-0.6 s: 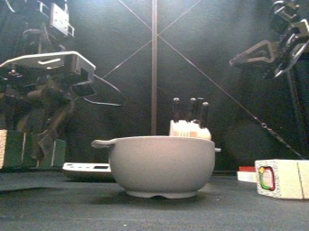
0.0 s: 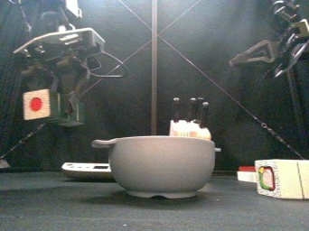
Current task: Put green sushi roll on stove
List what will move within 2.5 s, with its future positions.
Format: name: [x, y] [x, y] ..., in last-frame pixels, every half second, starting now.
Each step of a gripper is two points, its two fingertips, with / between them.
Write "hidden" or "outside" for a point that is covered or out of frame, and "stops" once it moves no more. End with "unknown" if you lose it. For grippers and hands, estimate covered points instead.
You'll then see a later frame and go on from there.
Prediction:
green sushi roll: [55, 109] [84, 114] [111, 126] [110, 147] [107, 153] [107, 156]
left gripper: [49, 116]/[73, 116] [79, 119]/[98, 117] [105, 133]/[122, 129] [103, 152]/[119, 150] [101, 158]/[117, 156] [96, 159]/[120, 157]

